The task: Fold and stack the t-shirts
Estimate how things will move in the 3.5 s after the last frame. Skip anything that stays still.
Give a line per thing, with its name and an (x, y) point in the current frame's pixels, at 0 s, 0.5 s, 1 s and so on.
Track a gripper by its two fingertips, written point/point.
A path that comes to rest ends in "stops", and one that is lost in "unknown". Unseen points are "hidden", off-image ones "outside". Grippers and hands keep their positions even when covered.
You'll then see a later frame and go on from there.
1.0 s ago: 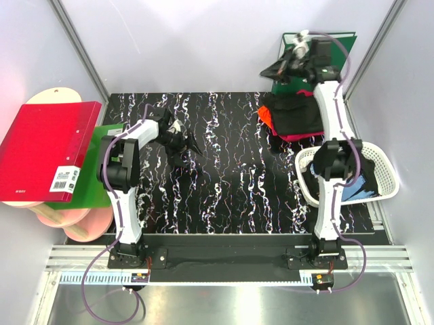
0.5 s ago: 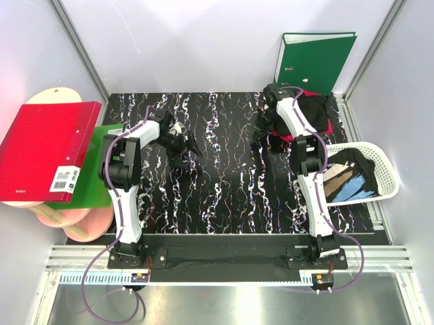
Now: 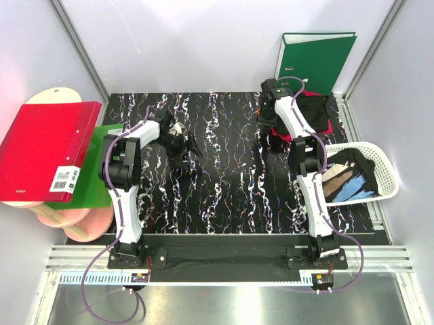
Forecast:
stack of folded black, red and orange t-shirts: (299, 115) (300, 114) (306, 113) (317, 112) (321, 112) stops
robot's left gripper: (188, 168)/(203, 158) (188, 169)/(203, 158) (188, 169)/(203, 159) (188, 169)/(203, 159) (189, 171)/(203, 160) (194, 170)/(209, 160) (220, 164)/(236, 158) (230, 170)/(246, 170)
robot's right gripper: (261, 131)/(261, 131) (267, 128)/(267, 128) (279, 127)/(279, 127) (297, 127)/(297, 127) (301, 122)/(301, 122) (298, 91)/(316, 95) (337, 139)/(356, 152) (310, 187)/(327, 197)

